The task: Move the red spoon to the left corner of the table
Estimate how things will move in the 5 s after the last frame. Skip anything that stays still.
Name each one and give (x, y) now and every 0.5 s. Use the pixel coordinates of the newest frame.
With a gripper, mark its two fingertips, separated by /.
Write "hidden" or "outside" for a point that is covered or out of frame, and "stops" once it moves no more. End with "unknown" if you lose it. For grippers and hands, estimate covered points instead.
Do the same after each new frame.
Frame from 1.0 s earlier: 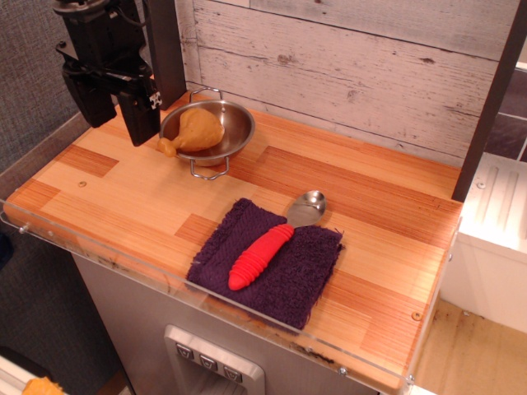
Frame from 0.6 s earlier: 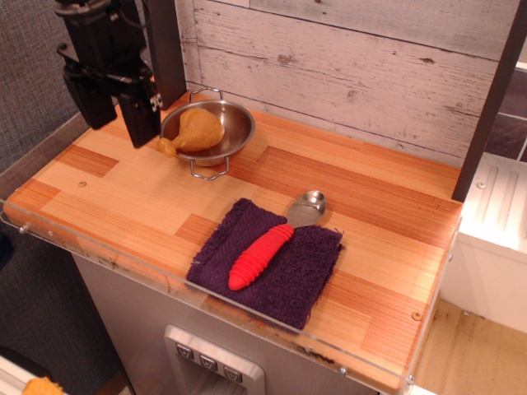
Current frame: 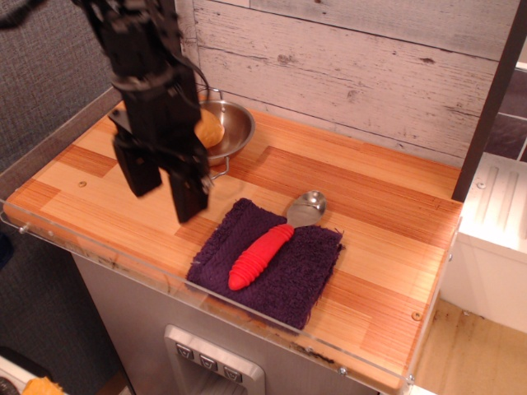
red-handled spoon: (277, 240) (277, 240) (277, 240) (269, 228) (240, 182) (143, 125) (88, 144) (87, 151) (86, 155) stops
black robot gripper: (147, 191)/(190, 217) (201, 222)/(248, 254) (231, 237)/(282, 273) (234, 242)/(262, 262) (205, 201)/(232, 216) (108, 143)/(136, 156) (57, 153)/(77, 166) (56, 163)/(76, 175) (55, 169)/(75, 181) (50, 171)/(85, 189) (31, 156)/(73, 172)

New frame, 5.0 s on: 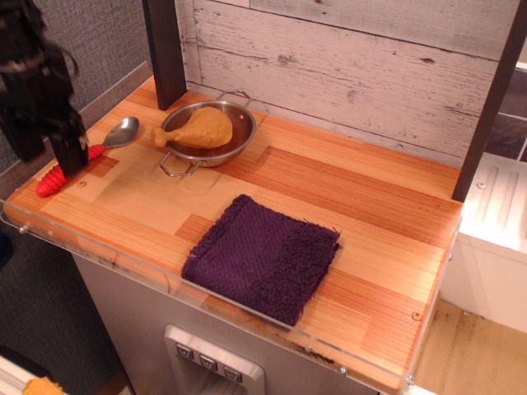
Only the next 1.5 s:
black robot gripper: (31, 156)/(73, 172) (17, 128)/(62, 147) (40, 128)/(83, 151) (42, 132)/(84, 153)

